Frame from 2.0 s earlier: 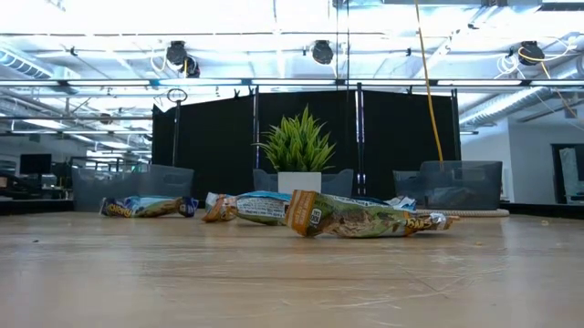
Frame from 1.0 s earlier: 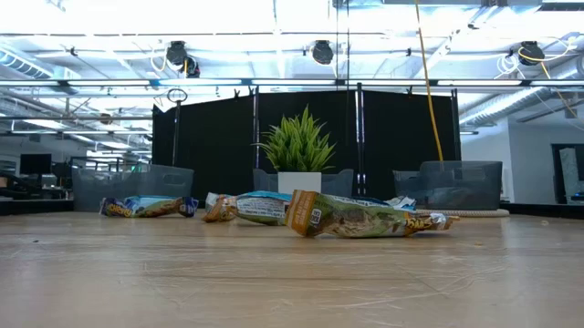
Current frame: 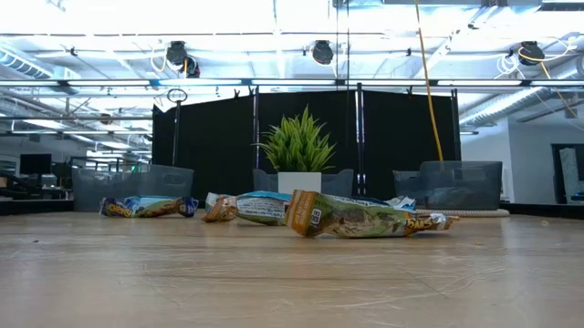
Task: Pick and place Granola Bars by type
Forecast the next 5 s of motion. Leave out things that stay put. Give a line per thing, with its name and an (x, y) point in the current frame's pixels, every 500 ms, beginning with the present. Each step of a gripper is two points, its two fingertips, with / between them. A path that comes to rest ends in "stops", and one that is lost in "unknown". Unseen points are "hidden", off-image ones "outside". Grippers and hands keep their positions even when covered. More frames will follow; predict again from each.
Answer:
granola bar with red wrapper ends: hidden hidden hidden hidden hidden (403, 40) (420, 89) (417, 116) (437, 156) (450, 183) (454, 192)
robot's right gripper: outside outside outside outside outside (390, 44)/(390, 44) (403, 95)/(403, 95) (400, 118)/(400, 118) (421, 160)/(421, 160) (433, 190)/(433, 190) (439, 198)/(438, 198)

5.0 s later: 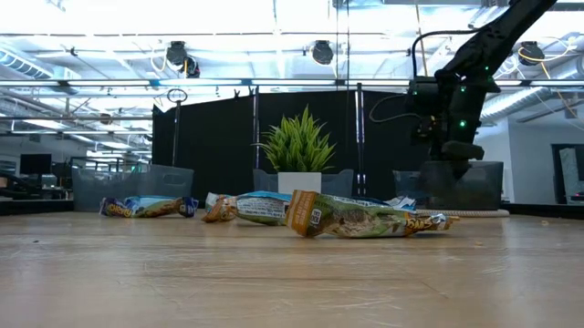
robot's right gripper: (439, 198)/(438, 198) (423, 168)/(423, 166) (409, 81)/(418, 81) (428, 45)/(450, 59) (457, 1)/(490, 21) outside outside outside outside outside outside

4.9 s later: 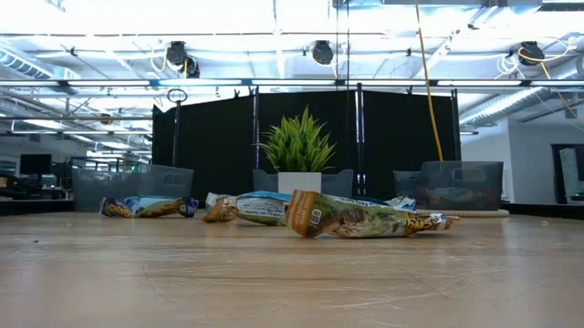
light blue granola bar: hidden hidden hidden hidden (531, 79) (427, 43) hidden hidden hidden hidden hidden
robot's right gripper: outside outside outside outside (521, 89)/(521, 89) (388, 29)/(388, 29) outside outside outside stops

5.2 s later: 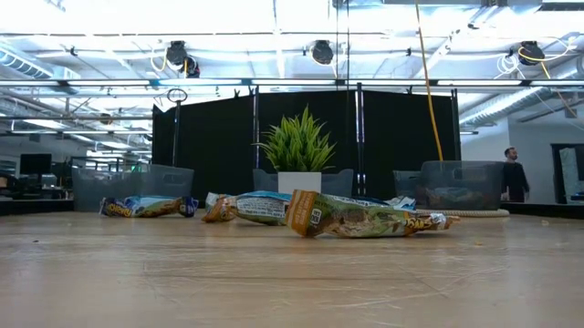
light blue granola bar: hidden hidden hidden (231, 10) (180, 87) (155, 129) (155, 152) (154, 174) (155, 187) (157, 190) (159, 191)
robot's left gripper: outside outside outside (242, 27)/(243, 26) (174, 99)/(176, 98) (145, 141)/(147, 141) (140, 170)/(142, 170) (140, 189)/(142, 189) (145, 200)/(147, 200) (140, 200)/(151, 199) (139, 199)/(161, 194)

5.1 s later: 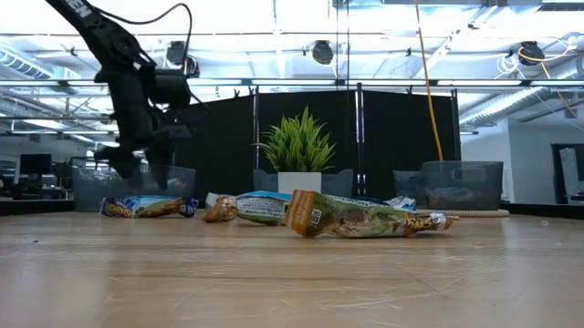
robot's left gripper: (141, 194)/(164, 188) (175, 121)/(192, 109) outside outside outside (277, 37)/outside (301, 88)/(309, 61) (313, 144)/(323, 128) (324, 193)/(338, 184) (339, 222)/(359, 216) (342, 223)/(355, 218)
robot's right gripper: outside outside outside outside outside (368, 0)/(361, 19) (367, 4)/(361, 21) (368, 14)/(361, 25) stops

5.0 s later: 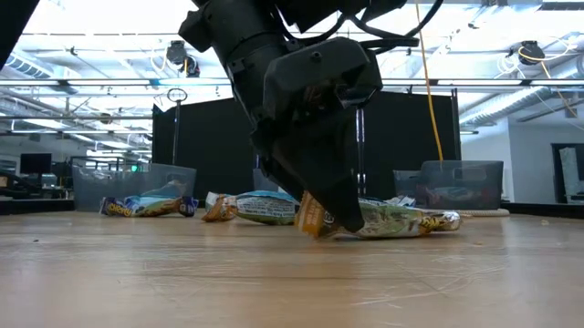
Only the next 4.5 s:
orange and green granola bar: (374, 219) (379, 220) (316, 120) (276, 53) (244, 25) (204, 27) (175, 95) (162, 126) (148, 158) (135, 190)
robot's left gripper: (342, 223)/(355, 218) (339, 219)/(341, 218) (296, 108)/(296, 107) (252, 57)/(253, 56) (235, 32)/(235, 31) (200, 34)/(201, 34) (173, 102)/(174, 102) (152, 157)/(153, 156) (139, 187)/(140, 187) (140, 192)/(144, 191)
robot's right gripper: (367, 12)/(362, 26) (367, 12)/(362, 26) (355, 1)/(352, 16) outside outside stops

